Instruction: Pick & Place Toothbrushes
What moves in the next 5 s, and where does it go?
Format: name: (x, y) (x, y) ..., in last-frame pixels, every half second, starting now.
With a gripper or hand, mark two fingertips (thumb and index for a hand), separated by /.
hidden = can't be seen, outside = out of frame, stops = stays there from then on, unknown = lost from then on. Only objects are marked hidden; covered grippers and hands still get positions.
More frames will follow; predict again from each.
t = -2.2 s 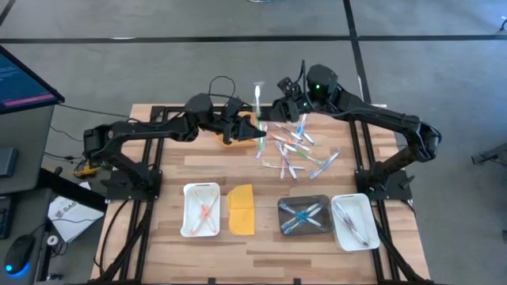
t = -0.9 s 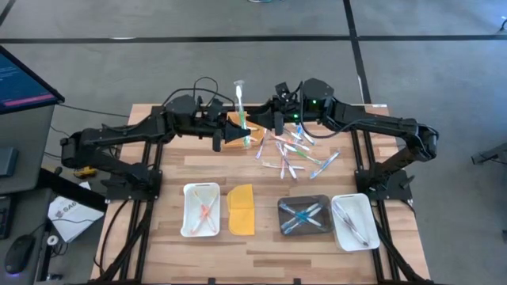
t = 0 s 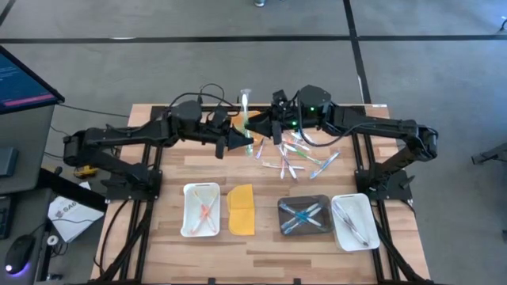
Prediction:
green wrapped toothbrush: (247, 123) (249, 124) (249, 124) (249, 124) (249, 124) (250, 122) (246, 118) (239, 114) (237, 121) (238, 129) (241, 132)
robot's left gripper: (253, 140)/(253, 140) (255, 139)/(255, 140) (255, 140)/(255, 140) (255, 140)/(255, 141) (255, 142)/(255, 143) (249, 139)/(250, 143) (235, 128)/(237, 134) (218, 132)/(221, 137) (197, 131)/(201, 136) stops
robot's right gripper: (245, 126)/(246, 121) (245, 128)/(246, 123) (245, 126)/(247, 122) (245, 126)/(246, 124) (246, 125)/(246, 124) (247, 126)/(247, 125) (249, 108)/(249, 108) (231, 109)/(231, 108) (239, 123)/(239, 123) (240, 126)/(240, 125) (246, 130)/(246, 130)

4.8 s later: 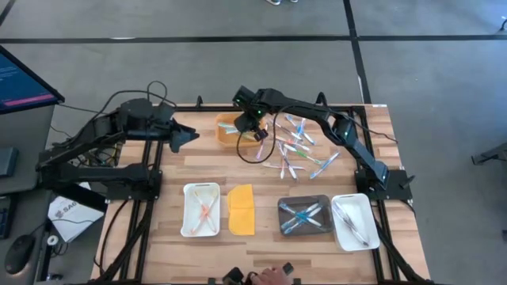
robot's left gripper: (196, 131)/(200, 135) (198, 131)/(202, 135) (198, 131)/(202, 135) (200, 129)/(203, 133) (207, 123)/(211, 127) (235, 119)/(238, 123) (266, 121)/(266, 124) (273, 116)/(275, 122) (276, 126)/(278, 132) (268, 138)/(271, 145) (262, 146)/(265, 153)
robot's right gripper: (244, 128)/(244, 128) (246, 129)/(245, 127) (244, 129)/(243, 124) (235, 111)/(235, 105) (244, 104)/(246, 98) (271, 123)/(273, 116) (291, 133)/(292, 125) (317, 131)/(318, 123) (317, 135)/(319, 129) (307, 140)/(310, 135) (298, 148)/(303, 145)

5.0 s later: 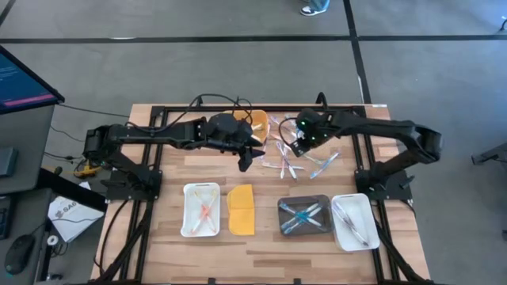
green wrapped toothbrush: (303, 155) (303, 155) (303, 155) (303, 151) (303, 147) (303, 144) (303, 143) (302, 141) (302, 141) (302, 141) (305, 145)
robot's left gripper: (262, 146)/(265, 153) (261, 148)/(264, 155) (261, 149)/(264, 156) (262, 151)/(264, 158) (262, 152)/(264, 159) (262, 152)/(264, 159) (262, 155)/(264, 162) stops
robot's right gripper: (298, 148)/(303, 145) (311, 159)/(314, 154) (298, 158)/(303, 159) (307, 164)/(309, 164) (317, 156)/(317, 156) (314, 143)/(314, 143) (302, 132)/(302, 132) (293, 140)/(293, 140) (293, 140)/(293, 140) (292, 140)/(292, 140) (294, 144)/(294, 144)

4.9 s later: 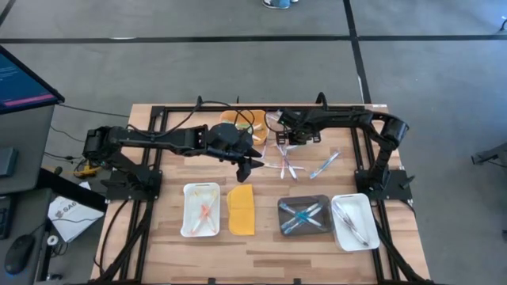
green wrapped toothbrush: (303, 142) (309, 156) (312, 156) (310, 151) (308, 146) (306, 141) (307, 141) (307, 142) (308, 143) (309, 150) (299, 126)
robot's left gripper: (262, 157)/(264, 164) (262, 157)/(264, 164) (262, 162)/(264, 169) (262, 162)/(264, 169) (263, 160)/(264, 168) (263, 161)/(264, 169) (262, 160)/(264, 168) (260, 157)/(261, 165) (259, 156)/(260, 164) (255, 150)/(257, 158) (248, 142)/(249, 148)
robot's right gripper: (293, 143)/(293, 143) (296, 152)/(296, 152) (306, 159)/(306, 159) (315, 166)/(315, 166) (320, 157)/(320, 157) (311, 144)/(311, 144) (304, 141)/(307, 143) (302, 143)/(311, 148) (305, 146)/(310, 149) (309, 154)/(309, 154) (301, 130)/(301, 130)

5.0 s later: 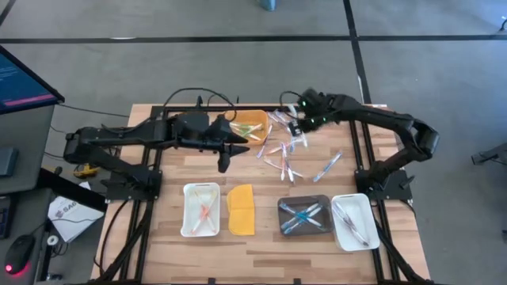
green wrapped toothbrush: (299, 126) (261, 108) (246, 127) stops
human hand: outside outside (265, 283)/(276, 278) (263, 283)/(270, 276) (262, 283)/(265, 275) (261, 283)/(263, 275) (261, 283)/(262, 275) (257, 283)/(260, 274) outside outside outside
robot's left gripper: (248, 142)/(249, 148) (242, 137)/(244, 143) (237, 136)/(238, 141) (237, 136)/(238, 142) (237, 135)/(238, 141) (237, 135)/(238, 141) (237, 134)/(238, 139) (237, 134)/(238, 139) (237, 136)/(239, 141) (238, 134)/(240, 139) (251, 133)/(253, 138)
robot's right gripper: (301, 130)/(301, 130) (264, 108)/(264, 108) (248, 124)/(248, 124) (251, 129)/(251, 129) (249, 123)/(249, 123) (247, 121)/(247, 121) (248, 124)/(248, 124) (251, 122)/(250, 116) (247, 111)/(248, 104) (271, 125)/(273, 118) (299, 141)/(299, 134)

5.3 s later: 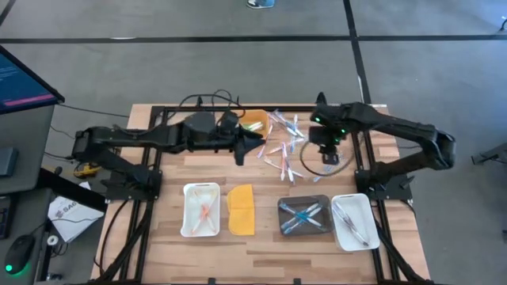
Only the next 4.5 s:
blue wrapped toothbrush: (328, 167) (328, 167) (328, 167) (327, 168) (327, 168) (327, 168) (326, 168) (322, 166) (318, 164) (316, 163)
robot's left gripper: (263, 136)/(265, 140) (267, 143)/(269, 146) (268, 149)/(269, 153) (268, 153)/(269, 157) stops
robot's right gripper: (318, 152)/(318, 145) (336, 169)/(334, 162) (334, 169)/(334, 169) (331, 166)/(331, 166) (331, 167)/(331, 167) (331, 167)/(331, 167) (330, 171)/(330, 171) (322, 167)/(322, 167) (319, 160)/(319, 160) (326, 169)/(326, 169)

